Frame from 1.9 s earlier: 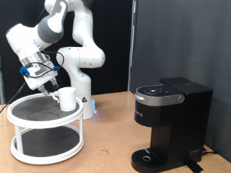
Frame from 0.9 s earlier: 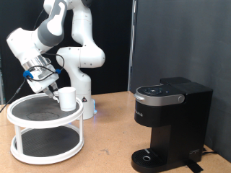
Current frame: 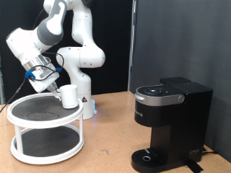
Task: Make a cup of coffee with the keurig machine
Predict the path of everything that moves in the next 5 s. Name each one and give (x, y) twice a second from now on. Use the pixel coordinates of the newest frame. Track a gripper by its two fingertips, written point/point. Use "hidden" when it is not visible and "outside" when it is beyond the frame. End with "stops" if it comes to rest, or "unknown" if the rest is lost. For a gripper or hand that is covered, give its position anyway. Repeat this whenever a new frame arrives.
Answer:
white mug: (68, 97) (70, 83) (77, 84) (87, 89) (103, 95) (107, 98) (109, 109) (111, 123) (115, 134) (122, 140) (130, 141)
gripper: (57, 93)/(57, 93) (58, 82)/(58, 82) (64, 83)/(64, 83) (75, 84)/(75, 84) (91, 90)/(91, 90) (95, 93)/(95, 93) (96, 103)/(96, 103) (99, 116)/(99, 116) (102, 127)/(102, 127) (110, 134)/(110, 134) (119, 134)/(119, 134)

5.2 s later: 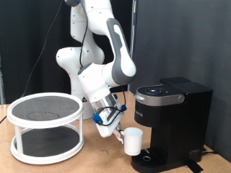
white mug: (132, 141) (138, 143) (143, 143) (144, 145) (142, 146) (141, 147) (141, 147) (141, 147) (141, 147) (146, 148) (146, 148)
gripper: (120, 134)/(120, 135) (125, 136)/(125, 136) (130, 137)/(130, 137) (131, 138)/(131, 138) (131, 138)/(131, 139) (132, 135)/(129, 142) (125, 131)/(122, 140) (123, 128)/(120, 138) (127, 127)/(125, 137) (131, 127)/(130, 137) (132, 128)/(130, 137)

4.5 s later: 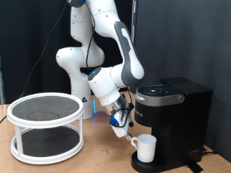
gripper: (131, 127)/(130, 137) (132, 128)/(130, 137) (125, 123)/(124, 132) (132, 112)/(132, 121) (135, 97)/(136, 104) (141, 78)/(142, 84) (142, 61)/(144, 66) (144, 52)/(145, 55) (142, 48)/(145, 47) (142, 49)/(147, 46) (143, 47)/(153, 46)

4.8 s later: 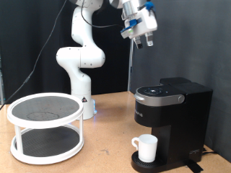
gripper: (141, 48)/(149, 46) (148, 48)/(159, 47) (154, 55)/(168, 56) (155, 58)/(169, 58) (150, 64)/(163, 67) (149, 70)/(158, 73) (151, 78)/(152, 79) (151, 86)/(151, 86) (151, 90)/(151, 90) stops

